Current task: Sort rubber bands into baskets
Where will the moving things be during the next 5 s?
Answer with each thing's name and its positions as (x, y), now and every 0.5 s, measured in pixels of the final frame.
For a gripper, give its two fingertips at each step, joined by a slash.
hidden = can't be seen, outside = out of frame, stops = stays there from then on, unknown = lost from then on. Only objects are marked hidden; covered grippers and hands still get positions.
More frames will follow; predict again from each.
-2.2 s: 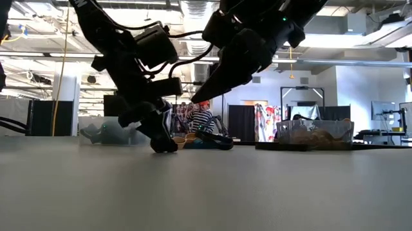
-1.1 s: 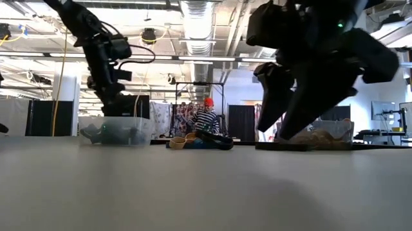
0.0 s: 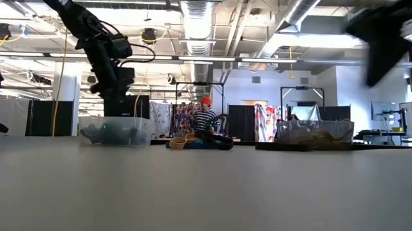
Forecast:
blue rubber band: hidden hidden hidden hidden hidden (390, 92) (301, 86) (270, 85) (264, 76) (267, 76) (270, 75)
robot's left gripper: (119, 112)/(125, 112) (162, 98)/(165, 94) (195, 63)/(196, 56) (211, 96)/(211, 91) (226, 92)/(224, 88) (227, 86)/(222, 82) (241, 61)/(238, 54) (247, 85)/(248, 80) (250, 76)/(253, 71) (255, 63)/(257, 57) (256, 57)/(256, 57)
robot's right gripper: outside/(369, 88) outside outside outside outside outside (284, 82)/(283, 82) (252, 75)/(252, 75) (252, 73)/(251, 73) (255, 70)/(255, 70) (256, 72)/(256, 72)

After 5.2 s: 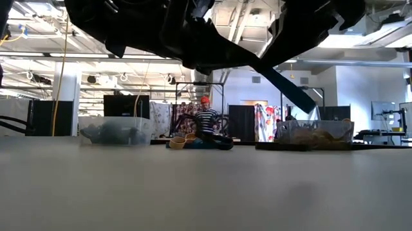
robot's left gripper: (256, 57)/(256, 57) (214, 51)/(214, 50) (88, 1)/(88, 1) outside outside outside outside (58, 69)/(52, 60) (174, 52)/(184, 54) (210, 111)/(215, 121) (214, 121)/(218, 126)
robot's right gripper: (260, 76)/(259, 76) (268, 83)/(263, 82) (269, 84)/(263, 82) (272, 82)/(265, 81) (277, 92)/(270, 90) (276, 90)/(269, 89) (277, 90)/(270, 88) (278, 89)/(270, 88) (273, 93)/(274, 84) (269, 129)/(276, 120) (245, 126)/(253, 124)

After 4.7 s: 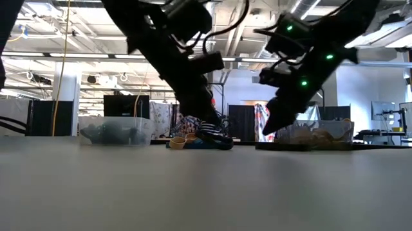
black rubber band: (214, 140) (214, 140) (215, 140) (218, 142) (225, 142) (232, 124) (239, 122) (230, 119) (211, 111) (162, 84) (122, 106)
robot's left gripper: (216, 114)/(220, 123) (212, 126)/(216, 129) (218, 128)/(223, 131) (217, 132)/(222, 136) (212, 134)/(217, 138) (217, 121)/(222, 128) (224, 101)/(230, 111) (225, 108)/(230, 114) (223, 107)/(223, 107) (172, 84)/(172, 84) (121, 97)/(121, 97)
robot's right gripper: (263, 134)/(270, 127) (239, 119)/(246, 121) (228, 129)/(235, 131) (226, 143)/(232, 144) (230, 141)/(230, 141) (236, 110)/(236, 110) (241, 110)/(241, 110) (239, 108)/(239, 108) (238, 108)/(239, 108) (238, 110)/(240, 107) (241, 112)/(243, 109)

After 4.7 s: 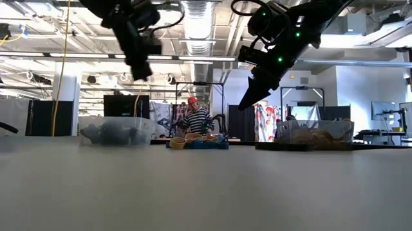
black rubber band: (140, 74) (111, 126) (109, 132) stops
clear plastic basket with tan bands: (315, 135) (315, 135) (315, 135) (315, 135) (315, 135) (316, 135) (326, 125) (333, 121) (335, 121) stops
robot's left gripper: (147, 81)/(147, 81) (114, 113)/(114, 113) (109, 124)/(110, 126) (119, 95)/(121, 98) (146, 89)/(147, 89) (166, 89)/(168, 89) stops
robot's right gripper: (238, 110)/(240, 107) (246, 118)/(248, 115) (250, 124)/(251, 120) (249, 123)/(251, 119) (271, 142)/(274, 139) (274, 147)/(276, 144) (272, 152)/(272, 152) (269, 140)/(269, 140) (269, 140)/(269, 139) (282, 126)/(282, 126) (308, 109)/(308, 109)

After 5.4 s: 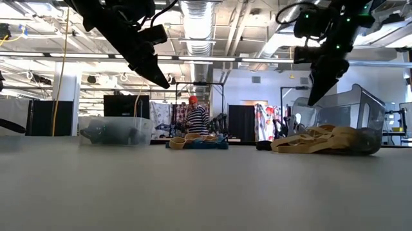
clear plastic basket with tan bands: (337, 121) (337, 121) (337, 121) (340, 121) (346, 121) stops
robot's left gripper: (168, 88)/(169, 88) (168, 87)/(169, 87) (168, 87)/(169, 87) (168, 87)/(169, 87) (168, 87)/(169, 87) (168, 87)/(169, 87) (168, 88)/(168, 88) (166, 89)/(166, 90) (163, 97)/(163, 98) stops
robot's right gripper: (309, 105)/(308, 105) (299, 93)/(295, 94) (307, 88)/(307, 80) (324, 108)/(326, 97) (330, 107)/(330, 105) (329, 106)/(329, 106) (315, 91)/(315, 91) (322, 88)/(324, 84) (323, 99)/(328, 92) (327, 106)/(332, 97) (336, 110)/(339, 99)

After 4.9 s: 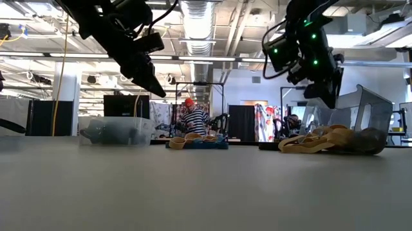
clear plastic basket with tan bands: (347, 121) (347, 121) (347, 120) (343, 122) (334, 127) (331, 129) (322, 133) (319, 134) stops
bunch of tan rubber bands: (325, 139) (325, 139) (336, 137) (344, 135) (341, 135) (340, 135) (332, 135) (329, 136) stops
robot's left gripper: (165, 96)/(165, 97) (164, 97)/(163, 98) (162, 98)/(162, 99) (162, 99)/(161, 100) (162, 99)/(161, 100) (163, 98)/(162, 99) (164, 97)/(164, 98) (164, 96)/(164, 97) (164, 96)/(165, 97) (185, 103)/(185, 103) (208, 117)/(208, 119)
robot's right gripper: (334, 107)/(337, 97) (341, 112)/(345, 100) (341, 110)/(342, 107) (335, 114)/(335, 113) (316, 121)/(316, 121) (306, 126)/(306, 126) (297, 128)/(296, 126) (295, 124)/(293, 119) (297, 94)/(296, 92) (348, 117)/(339, 114) (313, 138)/(306, 133)

